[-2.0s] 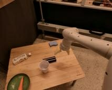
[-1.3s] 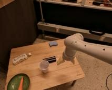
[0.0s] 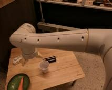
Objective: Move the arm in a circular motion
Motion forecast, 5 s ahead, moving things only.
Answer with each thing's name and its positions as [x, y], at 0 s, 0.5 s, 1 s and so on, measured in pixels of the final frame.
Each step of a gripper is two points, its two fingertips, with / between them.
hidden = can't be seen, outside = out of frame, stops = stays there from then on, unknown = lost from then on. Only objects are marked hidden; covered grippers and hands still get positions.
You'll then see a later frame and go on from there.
robot's right gripper: [24, 65]/[40, 58] [38, 56]/[51, 52] [53, 53]/[65, 53] [65, 56]/[76, 56] [62, 62]/[74, 59] [45, 62]/[58, 56] [39, 53]/[52, 48] [49, 47]/[61, 45] [61, 50]/[73, 51] [64, 56]/[76, 57] [52, 62]/[66, 60]

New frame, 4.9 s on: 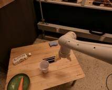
robot's right gripper: [55, 61]/[69, 59] [36, 65]/[52, 59] [26, 60]/[43, 53] [32, 56]/[48, 51] [44, 54]/[58, 52] [59, 54]/[70, 54] [60, 56]/[71, 56] [54, 62]/[67, 61] [41, 70]/[57, 65] [33, 70]/[50, 64] [38, 60]/[53, 55]

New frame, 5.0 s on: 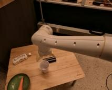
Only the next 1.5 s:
robot's right gripper: [38, 60]/[53, 55] [50, 53]/[63, 51] [64, 55]/[77, 56] [65, 63]/[79, 63]

